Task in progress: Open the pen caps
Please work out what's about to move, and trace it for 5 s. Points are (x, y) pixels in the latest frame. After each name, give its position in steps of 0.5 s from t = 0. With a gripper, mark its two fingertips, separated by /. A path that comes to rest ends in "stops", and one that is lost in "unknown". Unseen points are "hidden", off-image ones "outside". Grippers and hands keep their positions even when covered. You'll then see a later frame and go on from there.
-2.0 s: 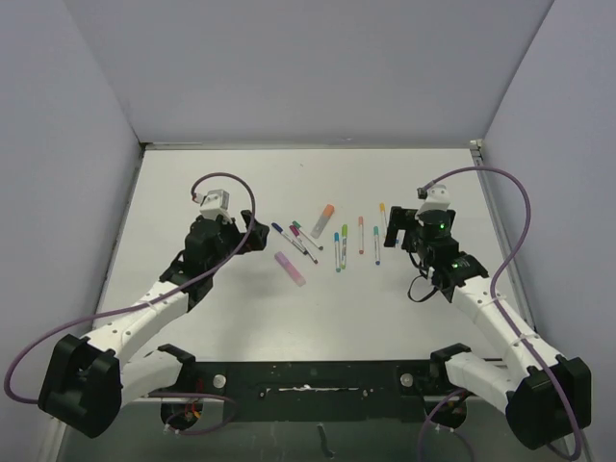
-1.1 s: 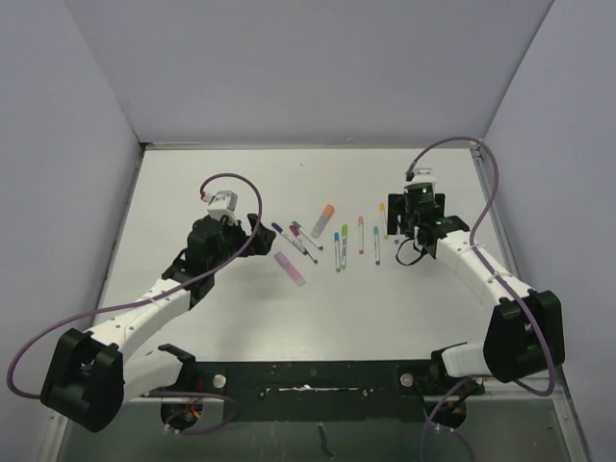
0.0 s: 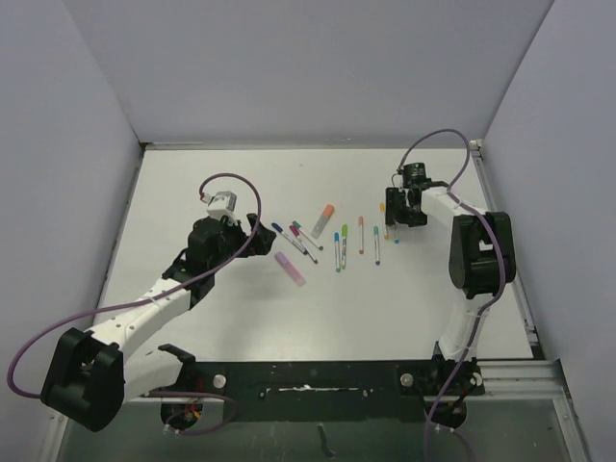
white pen with light blue end: (396, 226) (398, 227) (382, 232) (336, 243) (313, 251) hidden hidden hidden hidden (301, 252) (301, 253)
robot's left gripper: (247, 233)/(275, 233) (247, 233)/(275, 233) (255, 234)/(280, 231) (278, 234)/(297, 229) (290, 236)/(306, 233) (293, 233)/(303, 231) (296, 231)/(301, 230) (294, 234)/(301, 232) (293, 235)/(300, 234) (295, 235)/(298, 234) (293, 234)/(295, 233)
robot's right gripper: (390, 225)/(407, 225) (395, 226)/(399, 227) (391, 228)/(392, 228) (332, 236)/(334, 236) (306, 255)/(308, 254) (298, 257)/(300, 256) (297, 251)/(298, 249) (297, 251)/(298, 250) (297, 253)/(298, 252) (296, 255)/(298, 254) (298, 258)/(299, 257)

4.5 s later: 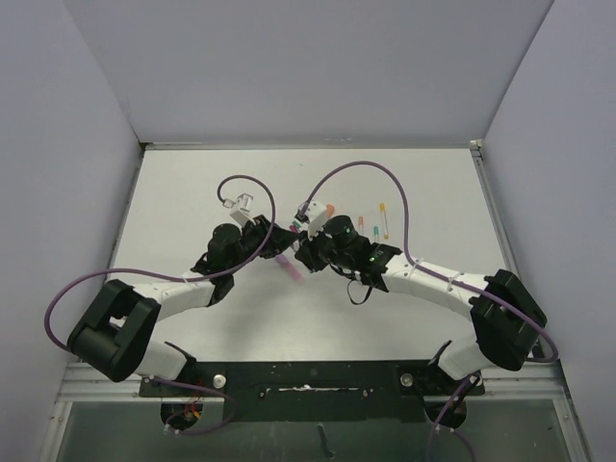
white pen with light blue end: (301, 252) (301, 253) (300, 253) hidden hidden (308, 254) (327, 263) (365, 248) (408, 225) stops
light blue pen cap: hidden hidden hidden hidden hidden hidden (264, 207) (251, 221) (244, 237) stops
robot's left gripper: (295, 235)/(298, 234) (293, 234)/(295, 233) (293, 234)/(295, 233) (296, 235)/(297, 235) (299, 234)/(300, 234) (301, 232)/(302, 232) (266, 201)/(267, 200) (252, 218)/(253, 217) (243, 236)/(246, 234) (235, 229)/(242, 226) (222, 222)/(248, 212)
robot's right gripper: (296, 255)/(298, 254) (298, 258)/(299, 257) (297, 258)/(299, 257) (296, 260)/(302, 255) (294, 260)/(303, 253) (302, 254)/(304, 253) (314, 263)/(315, 262) (365, 235)/(367, 234) (410, 226)/(413, 226) stops

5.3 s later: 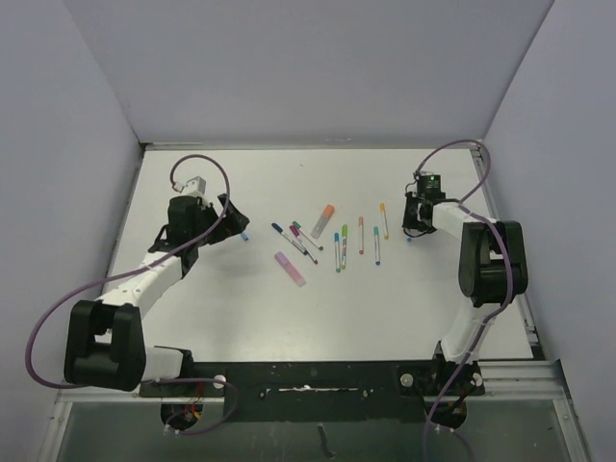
white pen with yellow end: (384, 222) (384, 222) (384, 222) (384, 222) (384, 222) (356, 215) (327, 222) (307, 249) stops
yellow pen cap: (382, 207) (382, 207) hidden hidden hidden hidden (317, 208) (295, 235) hidden hidden hidden
robot's left gripper: (222, 228)/(247, 219) (222, 231)/(247, 222) (226, 232)/(251, 224) (227, 231)/(252, 224) (228, 230)/(253, 223) (252, 235)/(277, 231) (267, 230)/(290, 224) (283, 229)/(304, 224) (293, 226)/(304, 223) (299, 225)/(303, 224) (299, 226)/(302, 225)
robot's right gripper: (405, 225)/(408, 225) (399, 225)/(412, 227) (373, 208)/(388, 207) (375, 215)/(389, 215) (380, 219)/(387, 219) (376, 218)/(377, 218) (316, 224)/(317, 223) (299, 249)/(301, 248) (298, 246)/(299, 245) (297, 243)/(298, 242) (299, 247)/(300, 246)

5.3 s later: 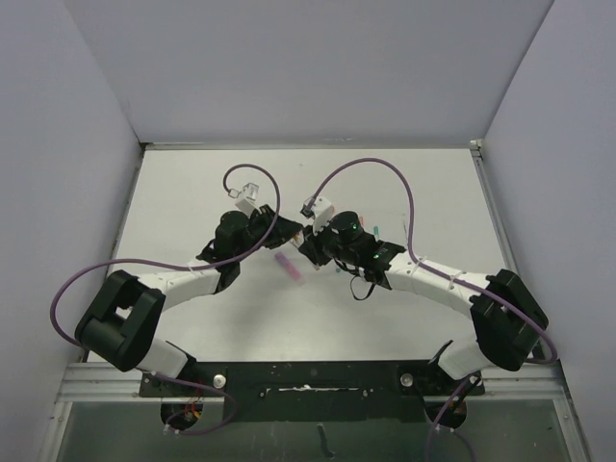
white pen with yellow end: (309, 251) (308, 251) (314, 256) (322, 262) (329, 268) (370, 241) (407, 217) (412, 224) (417, 232) (421, 237) (421, 237)
yellow pen cap: (297, 236) hidden hidden hidden (246, 212) (241, 231) (237, 248) (236, 252) (236, 255) stops
robot's left gripper: (301, 225)/(302, 225) (302, 225)/(303, 225) (303, 227)/(304, 226) (298, 225)/(299, 224) (248, 201)/(249, 201) (241, 234)/(242, 233) (237, 246)/(240, 245) (225, 250)/(251, 245) (221, 244)/(251, 240) stops
robot's right gripper: (300, 248)/(301, 247) (295, 252)/(306, 243) (297, 248)/(301, 245) (296, 246)/(298, 245) (320, 268)/(322, 267) (377, 220)/(380, 220) (405, 213)/(407, 213) (420, 219)/(423, 219) (417, 228)/(420, 228) (413, 226)/(425, 228) (380, 214)/(399, 213)

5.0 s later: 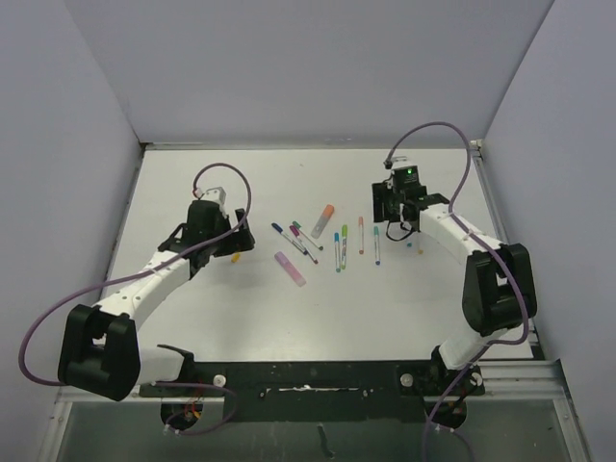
white pen with teal tip and blue end: (376, 246) (377, 246) (377, 246) (365, 244) (335, 240) (309, 259) (300, 264) stops
teal pen cap: (375, 230) hidden hidden hidden (324, 225) (300, 244) hidden hidden hidden hidden hidden
robot's left gripper: (224, 245)/(253, 240) (227, 251)/(256, 245) (228, 250)/(257, 245) (234, 251)/(263, 247) (262, 245)/(290, 242) (274, 239)/(301, 234) (279, 248)/(296, 242) (286, 240)/(294, 236) (290, 240)/(297, 237) (292, 240)/(294, 239) (294, 239)/(296, 238)
robot's right gripper: (379, 215)/(398, 213) (371, 235)/(387, 233) (369, 243)/(381, 243) (375, 243)/(376, 243) (331, 236)/(333, 235) (300, 256)/(301, 255) (290, 260)/(291, 259) (289, 261)/(290, 260) (291, 259)/(292, 258) (292, 259)/(294, 258) (289, 263)/(299, 254)

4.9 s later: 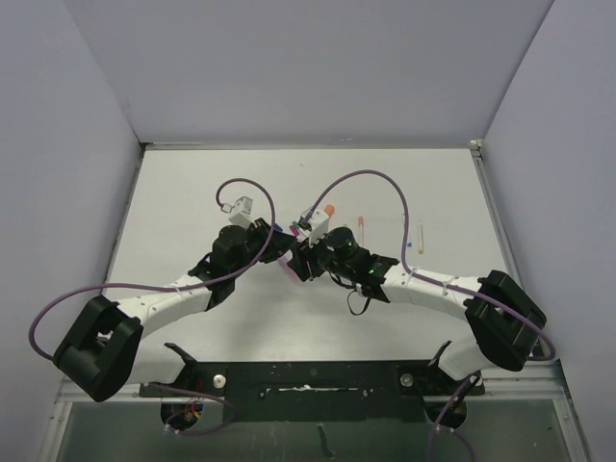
white pen with teal tip and blue end: (300, 263) (303, 263) (303, 256) (334, 261) (382, 233) (401, 222) (398, 222) (398, 225) stops
teal pen cap: hidden hidden (283, 233) (247, 222) (246, 245) (246, 254) stops
robot's left gripper: (294, 239)/(296, 238) (296, 239)/(297, 238) (282, 224)/(283, 223) (247, 215)/(249, 214) (247, 244)/(248, 243) (246, 252)/(251, 251) (240, 247)/(253, 244) (229, 231)/(256, 225) stops
robot's right gripper: (289, 263)/(300, 254) (292, 260)/(295, 258) (293, 253)/(295, 251) (324, 259)/(326, 258) (373, 224)/(376, 223) (397, 221)/(400, 220) (394, 223)/(397, 223) (393, 226)/(396, 226) (391, 225)/(399, 225) (387, 218)/(401, 218) (355, 221)/(375, 218)

